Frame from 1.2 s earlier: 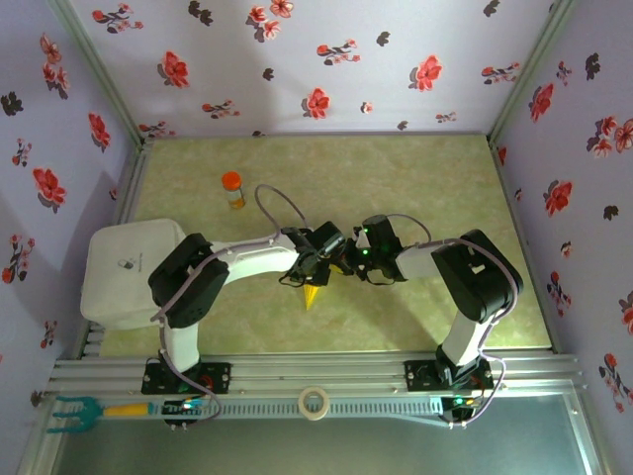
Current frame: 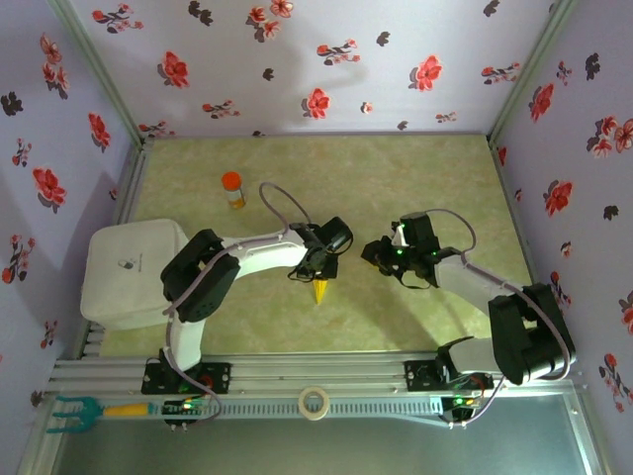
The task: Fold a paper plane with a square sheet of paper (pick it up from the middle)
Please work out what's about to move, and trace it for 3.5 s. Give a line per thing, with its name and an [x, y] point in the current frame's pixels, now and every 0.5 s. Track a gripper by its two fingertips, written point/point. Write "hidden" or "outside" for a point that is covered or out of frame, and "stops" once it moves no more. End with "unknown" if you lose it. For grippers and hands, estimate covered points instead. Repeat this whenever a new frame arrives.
robot's left gripper: [321, 273]/[323, 273] [320, 274]/[324, 274] [319, 273]/[328, 274] [315, 272]/[329, 272] [312, 263]/[328, 263] [238, 229]/[268, 226] [174, 225]/[209, 222] [173, 219]/[208, 217]
robot's right gripper: [362, 256]/[367, 260] [362, 256]/[367, 260] [362, 256]/[367, 260] [367, 255]/[373, 260] [385, 246]/[393, 252] [426, 216]/[456, 222] [429, 225]/[458, 230] [429, 220]/[462, 227]

